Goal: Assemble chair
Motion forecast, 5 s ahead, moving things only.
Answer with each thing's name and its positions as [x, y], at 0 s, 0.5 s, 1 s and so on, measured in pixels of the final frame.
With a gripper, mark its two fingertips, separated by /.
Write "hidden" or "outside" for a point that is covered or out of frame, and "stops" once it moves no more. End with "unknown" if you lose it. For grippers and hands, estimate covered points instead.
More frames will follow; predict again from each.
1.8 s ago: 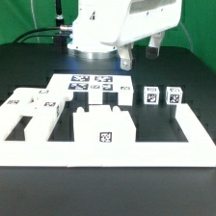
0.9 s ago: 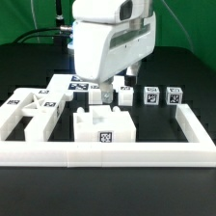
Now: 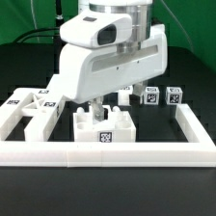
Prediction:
white chair seat: [104, 126] [104, 126] [104, 126] [104, 126] [103, 126] [113, 128] [141, 131] [150, 133] [140, 133] [135, 133] [135, 133]
gripper: [105, 119]/[134, 108] [106, 119]/[142, 112] [107, 124]/[145, 121] [116, 129]/[139, 127] [127, 128]/[129, 127] [140, 127]/[142, 127] [173, 135]/[175, 135] [179, 137]/[181, 137] [152, 129]/[187, 125] [126, 98]/[165, 95] [117, 102]/[155, 98]

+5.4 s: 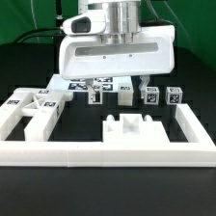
gripper: [100, 101]/[135, 98] [106, 99]/[141, 95] [112, 98]/[145, 95] [113, 96]/[145, 94] [110, 96]/[142, 93] [109, 95]/[141, 93] [108, 98]/[139, 95] [115, 100]/[133, 98] [118, 100]/[131, 99] [121, 77]/[135, 74] [121, 76]/[136, 73]

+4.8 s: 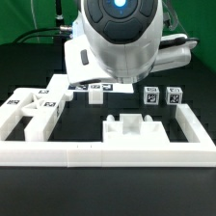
white chair leg: hidden [129, 64] [131, 68] [132, 75] [131, 90] [129, 96] [144, 97] [152, 101] [154, 104] [155, 106] [157, 109]
gripper: [121, 76]/[136, 73] [120, 70]/[135, 67] [122, 69]/[139, 66] [121, 69]/[139, 66] [120, 75]/[138, 73] [114, 78]/[133, 77] [134, 78]/[153, 77] [153, 84]/[172, 83] [155, 90]/[173, 89] [145, 86]/[162, 85] [149, 87]/[167, 86]

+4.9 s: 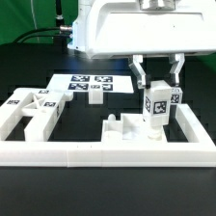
white chair seat: [134, 133] [133, 132] [133, 132] [133, 133] [133, 133] [133, 133] [133, 133] [133, 133] [132, 133] [137, 132] [145, 132]
white chair leg: [157, 108] [158, 112] [158, 115] [157, 116] [157, 116] [157, 116] [157, 116] [157, 116] [154, 116] [160, 116] [169, 116]
gripper: [149, 87]/[167, 86] [149, 92]/[167, 91] [150, 97]/[168, 96] [140, 97]/[178, 96] [136, 99]/[176, 97] [140, 103]/[179, 98] [144, 102]/[183, 93] [131, 104]/[170, 95] [142, 102]/[159, 98] [149, 100]/[168, 99] [161, 98]/[178, 101]

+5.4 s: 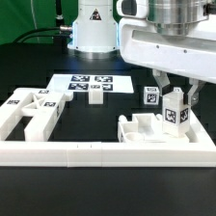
white chair seat: [152, 132] [152, 132] [152, 132] [152, 132] [152, 132] [152, 132] [157, 132] [160, 132] [162, 132] stops
white chair leg: [176, 116] [179, 116] [180, 116] [180, 116] [180, 116] [181, 116] [186, 116] [188, 116] stops
gripper: [171, 97]/[186, 102] [161, 95]/[199, 103] [163, 98]/[207, 100] [162, 101]/[202, 97] [165, 105]/[195, 98] [173, 103]/[189, 100] [176, 101]/[195, 101] [182, 102]/[200, 104] [183, 101]/[200, 105] [172, 100]/[213, 106] [171, 103]/[214, 104]

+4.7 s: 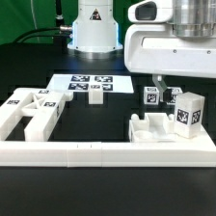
gripper: [170, 101]/[214, 105] [171, 105]/[214, 104] [172, 108]/[211, 101] [174, 110]/[202, 100] [182, 107]/[196, 103] [180, 105]/[199, 104] [182, 104]/[201, 107] [180, 103]/[204, 108] [169, 103]/[213, 107] [167, 108]/[210, 107] [175, 109]/[214, 105]

